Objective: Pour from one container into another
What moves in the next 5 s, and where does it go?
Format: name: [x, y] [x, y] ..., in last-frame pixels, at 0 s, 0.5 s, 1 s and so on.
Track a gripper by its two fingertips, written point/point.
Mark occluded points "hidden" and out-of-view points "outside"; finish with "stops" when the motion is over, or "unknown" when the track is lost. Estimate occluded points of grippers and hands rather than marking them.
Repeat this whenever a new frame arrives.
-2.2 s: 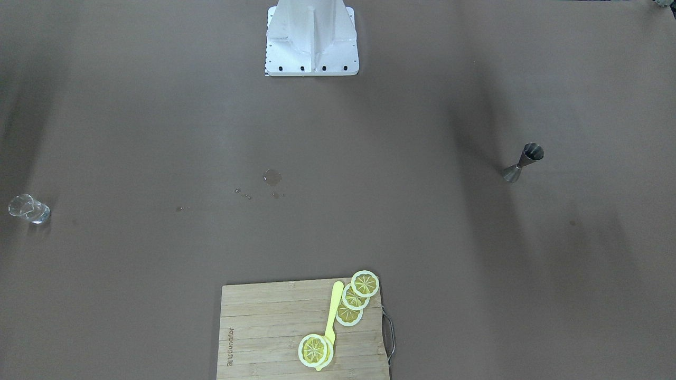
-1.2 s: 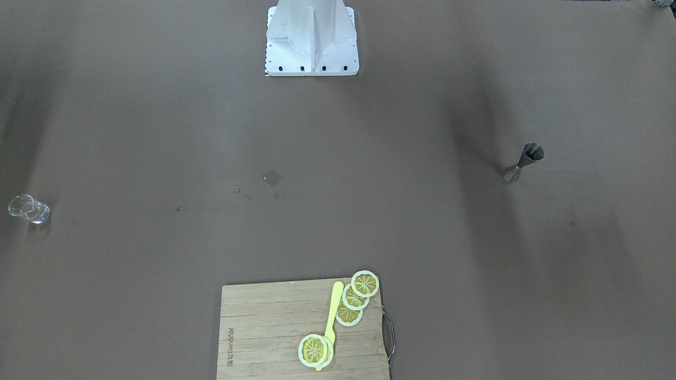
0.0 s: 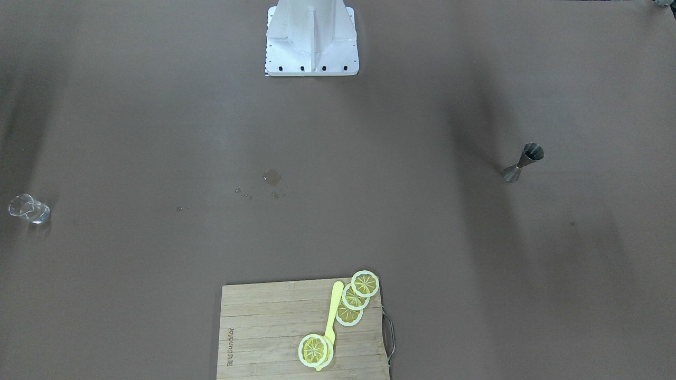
robot's left gripper: outside outside outside outside outside outside outside outside/[655, 124] [659, 139]/[614, 137] [643, 139]/[596, 136] [628, 138]/[581, 134]

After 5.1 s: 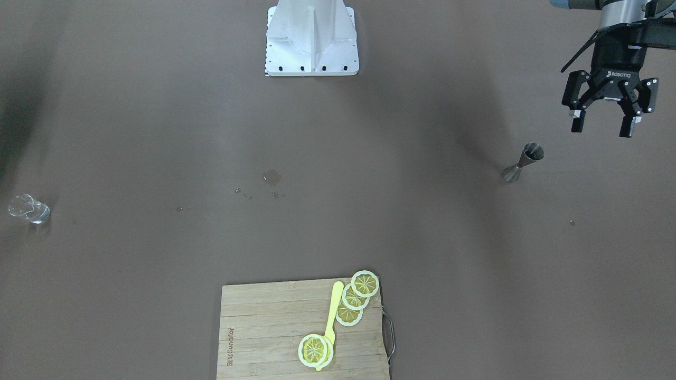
robot's left gripper: [624, 139]/[578, 134] [602, 149]/[559, 144] [577, 158]/[537, 153] [562, 164]/[524, 160] [550, 169]/[513, 164] [545, 173]/[510, 169] [540, 174]/[506, 170] [539, 174]/[508, 170] [541, 173]/[511, 170] [540, 170]/[510, 166] [543, 161]/[513, 158]
robot's right gripper: outside [5, 177]/outside [22, 183]/outside [35, 190]/outside [39, 193]/[3, 222] [40, 199]/[5, 227] [46, 201]/[13, 230] [48, 202]/[16, 230] [48, 205]/[21, 228] [48, 203]/[23, 226] [48, 200]/[23, 223]

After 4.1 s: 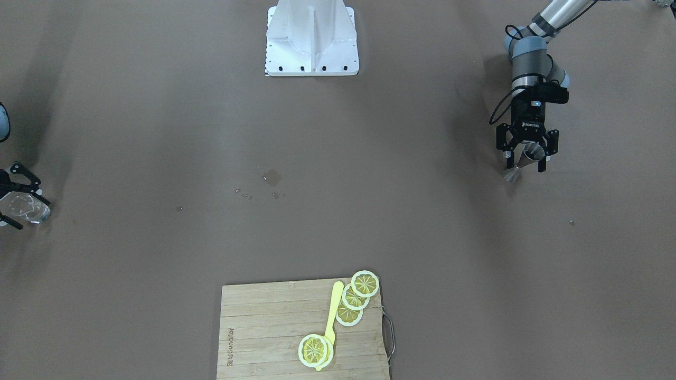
small clear glass cup: [30, 209] [30, 208] [30, 207] [31, 207] [31, 205] [18, 202] [6, 199] [18, 208] [32, 219] [45, 230] [60, 238]
robot's right gripper: [48, 205]/[22, 227] [48, 202]/[23, 225] [47, 200]/[23, 222] [46, 201]/[27, 219] [45, 202]/[28, 218] [35, 196]/[18, 213] [17, 193]/outside [29, 202]/[12, 222] [46, 211]/[28, 232] [56, 231]/[38, 254] [76, 233]/[59, 256]

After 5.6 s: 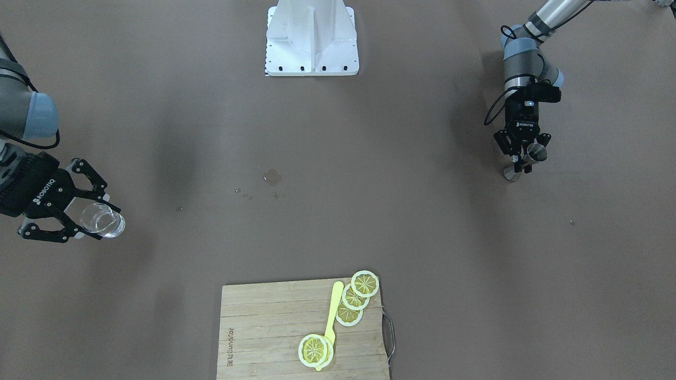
small clear glass cup: [101, 220] [115, 212] [130, 205] [142, 196] [154, 185] [162, 177] [170, 168] [177, 166] [183, 166] [180, 164] [177, 157]
steel double-cone jigger: [525, 163] [519, 157] [513, 151] [499, 144] [477, 136] [446, 141] [414, 149] [382, 164] [349, 183] [319, 193] [293, 195]
robot's left gripper: [527, 174]/[519, 173] [527, 173]/[519, 172] [518, 165]/[510, 164] [488, 155]/[481, 153] [472, 150]/[463, 147] [445, 154]/[437, 150] [412, 161]/[404, 156] [379, 184]/[373, 177] [347, 199]/[342, 192] [316, 206]/[313, 199] [291, 208]/[289, 200]
robot's right gripper: [118, 214]/[101, 237] [126, 208]/[110, 231] [142, 201]/[127, 224] [157, 191]/[145, 213] [168, 179]/[156, 202] [176, 164]/[166, 186] [182, 158]/[173, 180] [190, 164]/[181, 185] [197, 162]/[189, 183] [192, 161]/[182, 182] [188, 155]/[178, 176]

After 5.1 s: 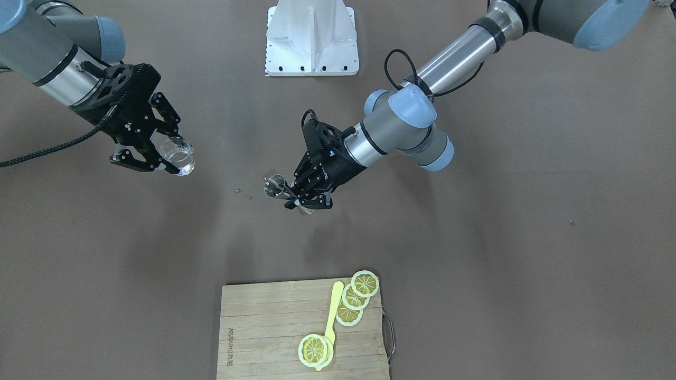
small clear glass cup: [176, 155] [193, 146] [207, 141] [214, 142] [218, 139] [222, 137] stops
steel double-cone jigger: [288, 195] [277, 189] [266, 180] [257, 169] [256, 162] stops
robot's left gripper: [286, 207]/[285, 200] [277, 200]/[276, 192] [262, 193]/[262, 185] [254, 180]/[254, 172] [251, 171]/[252, 164] stops
robot's right gripper: [189, 151]/[178, 172] [204, 136]/[194, 156] [216, 138]/[207, 158] [217, 141]/[209, 161] [220, 139]/[212, 160] [224, 134]/[217, 154] [219, 131]/[213, 151] [220, 130]/[214, 150] [220, 131]/[215, 152] [223, 133]/[218, 153] [225, 135]/[220, 155]

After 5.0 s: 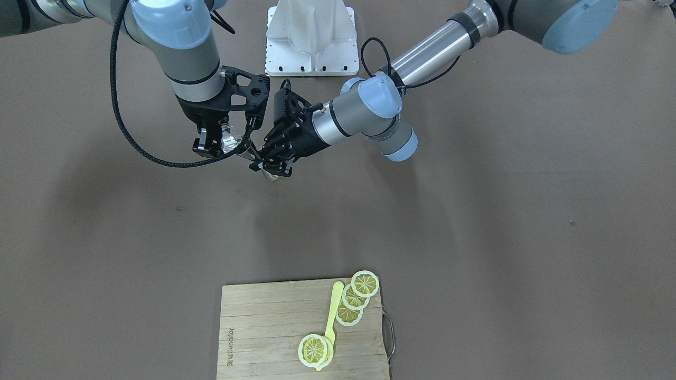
robot's right gripper: [225, 135]/[220, 156] [226, 134]/[221, 155] [226, 130]/[221, 150] [226, 128]/[222, 148] [223, 126]/[219, 147] [222, 126]/[218, 147] [221, 123]/[217, 144] stops

